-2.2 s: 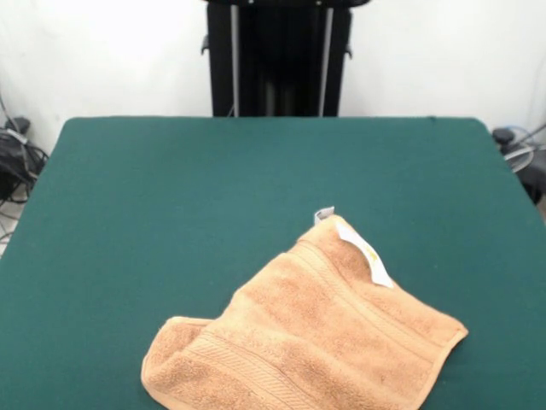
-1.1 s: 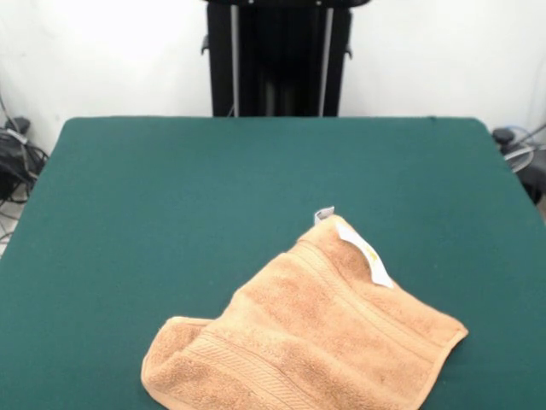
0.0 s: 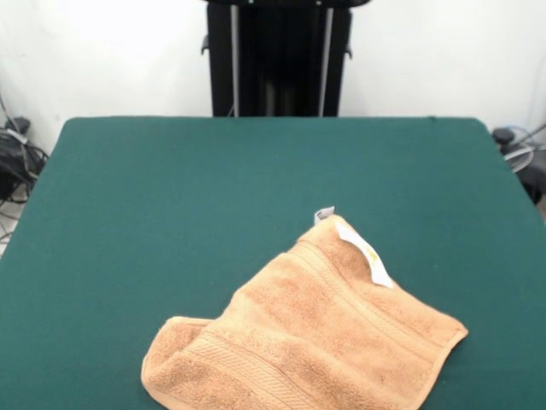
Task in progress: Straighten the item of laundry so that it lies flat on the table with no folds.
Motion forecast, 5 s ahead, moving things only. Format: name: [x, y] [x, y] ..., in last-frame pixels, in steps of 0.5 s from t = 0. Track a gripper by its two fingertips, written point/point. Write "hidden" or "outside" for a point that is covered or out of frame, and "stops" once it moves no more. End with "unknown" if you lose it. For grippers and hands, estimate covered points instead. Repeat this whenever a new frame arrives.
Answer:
gripper: outside outside [278, 39]/[224, 25] [252, 100]/[200, 86] [255, 109]/[205, 95] [265, 132]/[216, 118] [321, 172]/[273, 159] [425, 224]/[375, 213] [458, 264]/[405, 254] [456, 256]/[400, 245] [442, 218]/[380, 207]

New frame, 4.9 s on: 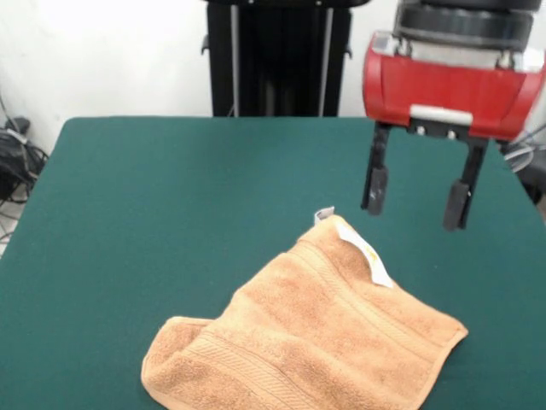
gripper: [446, 222]/[385, 211] [404, 198]/[340, 185] [355, 188]/[294, 175] [345, 194]/[286, 180] [329, 199]/[271, 185] [294, 205]/[243, 190] [311, 212]/[265, 198] [322, 230]/[278, 216] [359, 246]/[315, 233] [378, 252]/[335, 240] [378, 246]/[337, 235]

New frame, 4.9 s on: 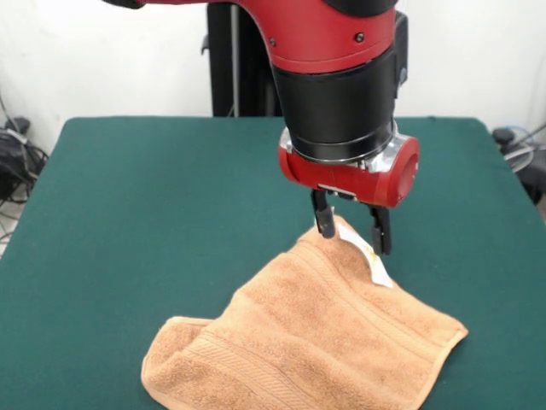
gripper: [378, 249]/[337, 237] [361, 230]/[322, 219] [316, 221]/[279, 208] [299, 221]/[264, 208] [298, 227]/[264, 214] [300, 233]/[266, 220] [305, 264]/[272, 251] [321, 285]/[289, 272] [330, 279]/[299, 267] [336, 252]/[307, 240] [334, 223]/[306, 213]

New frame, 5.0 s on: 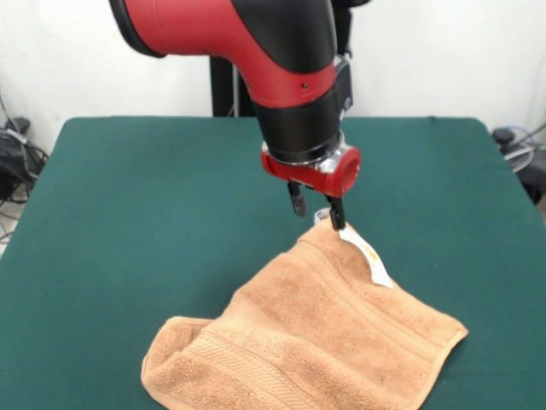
gripper: [337, 229]/[308, 220] [321, 216]/[294, 207] [325, 222]/[297, 213] [335, 227]/[308, 219] [335, 231]/[323, 227] [335, 231]/[335, 231] [335, 231]/[335, 231] [334, 227]/[334, 227] [331, 221]/[331, 221] [332, 215]/[332, 215] [332, 215]/[332, 215]

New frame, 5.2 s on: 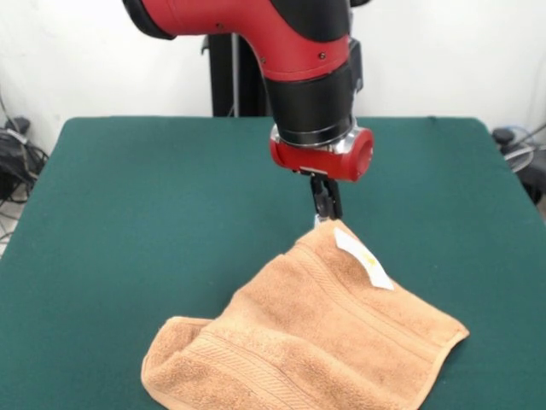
orange towel: [310, 351] [310, 351] [310, 351] [310, 351] [309, 350] [307, 350] [305, 349] [305, 349] [305, 348] [305, 343] [306, 335]
gripper: [332, 216]/[332, 216] [348, 225]/[319, 218] [349, 226]/[319, 219] [336, 231]/[307, 223] [311, 239]/[284, 231] [299, 246]/[274, 238] [291, 254]/[280, 250] [288, 253]/[288, 253] [289, 248]/[289, 248] [300, 231]/[300, 231] [307, 213]/[307, 213]

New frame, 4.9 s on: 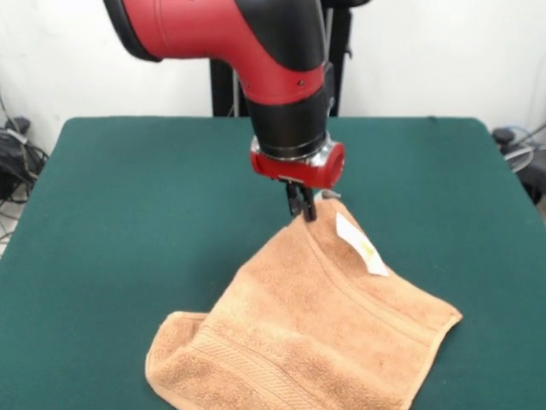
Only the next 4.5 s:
orange towel: [305, 338] [306, 322] [305, 308] [308, 292] [317, 272] [326, 251] [330, 243] [330, 244] [326, 250] [325, 252]
gripper: [306, 218]/[306, 218] [309, 199]/[309, 199] [307, 186]/[307, 186] [317, 170]/[317, 170] [337, 150]/[337, 150] [349, 129]/[349, 129] [353, 123]/[353, 123] [354, 127]/[354, 127] [356, 148]/[346, 146] [361, 153]/[335, 146]

